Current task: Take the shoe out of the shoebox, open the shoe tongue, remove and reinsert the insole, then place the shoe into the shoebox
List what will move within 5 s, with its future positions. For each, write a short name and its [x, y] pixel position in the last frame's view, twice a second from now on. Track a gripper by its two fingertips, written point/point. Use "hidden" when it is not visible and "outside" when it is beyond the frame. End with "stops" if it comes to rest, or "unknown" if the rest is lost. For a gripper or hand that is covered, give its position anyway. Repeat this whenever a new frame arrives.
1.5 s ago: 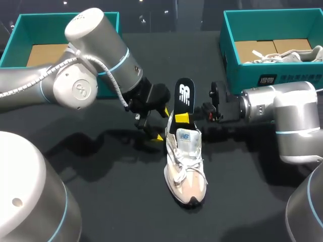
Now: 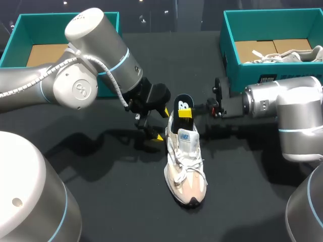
black insole: [184, 132] [184, 138] [184, 145] [184, 151] [184, 152] stops
robot's left gripper: [165, 119]/[160, 140] [165, 119]/[160, 140] [165, 119]/[160, 140] [165, 119]/[160, 140] [165, 119]/[160, 140] [165, 119]/[160, 140] [163, 116]/[157, 137] [145, 111]/[135, 131] [124, 99]/[111, 118] [122, 100]/[108, 118] [98, 84]/[79, 101]
robot's right gripper: [178, 115]/[178, 113] [178, 129]/[178, 128] [179, 119]/[178, 116] [179, 126]/[179, 126] [179, 119]/[178, 116] [180, 123]/[180, 123] [185, 118]/[185, 114] [204, 113]/[206, 111] [223, 101]/[224, 101] [226, 100]/[226, 100] [219, 98]/[219, 98]

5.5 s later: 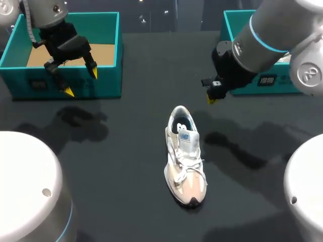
robot's right gripper: [208, 102]/[208, 102] [195, 106]/[195, 106] [188, 115]/[188, 115] [186, 122]/[186, 122] [188, 130]/[188, 130] [191, 128]/[191, 128] [189, 136]/[189, 136] [184, 132]/[184, 132] [184, 134]/[184, 134] [186, 132]/[186, 132] [181, 138]/[190, 136]

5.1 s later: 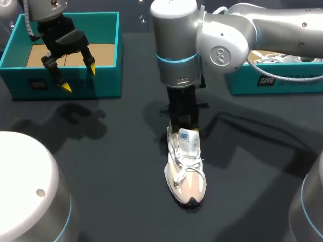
robot's right gripper: [180, 138]/[190, 137] [176, 139]/[193, 136] [174, 139]/[194, 135] [170, 139]/[197, 135] [176, 141]/[197, 138] [173, 142]/[199, 138] [172, 143]/[200, 139] [175, 149]/[202, 146] [186, 160]/[201, 160] [190, 154]/[200, 153] [180, 144]/[187, 142]

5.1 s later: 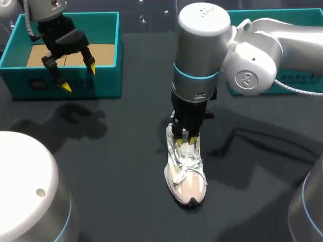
robot's right gripper: [180, 144]/[187, 143] [179, 138]/[186, 137] [180, 135]/[187, 133] [177, 131]/[192, 116] [178, 129]/[183, 105] [174, 124]/[173, 99] [175, 125]/[175, 103] [177, 129]/[176, 107] [180, 128]/[179, 109] [179, 125]/[178, 117] [179, 120]/[179, 116]

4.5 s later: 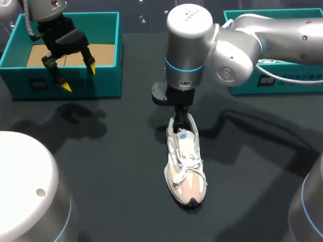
white and pink sneaker: [185, 158] [186, 154] [192, 141] [202, 122] [216, 101] [246, 72] [277, 43] [297, 23] [303, 12] [295, 10] [292, 10]
robot's right gripper: [179, 125]/[178, 117] [179, 120]/[179, 116] [191, 97]/[190, 92] [192, 92]/[192, 88] [214, 59]/[214, 54] [254, 16]/[252, 12] [268, 7]/[266, 3] outside outside outside outside

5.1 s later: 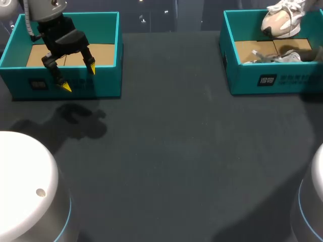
white and pink sneaker: [292, 10] [285, 10] [284, 13] [282, 16] [280, 21] [276, 26] [274, 31] [272, 35] [271, 39] stops
robot's right gripper: outside outside outside outside [322, 11]/outside [312, 18]/[317, 16] [309, 26]/[313, 25] [306, 31]/[310, 30] [305, 37]/[309, 36] [301, 40]/[310, 37] [297, 38]/[313, 34]

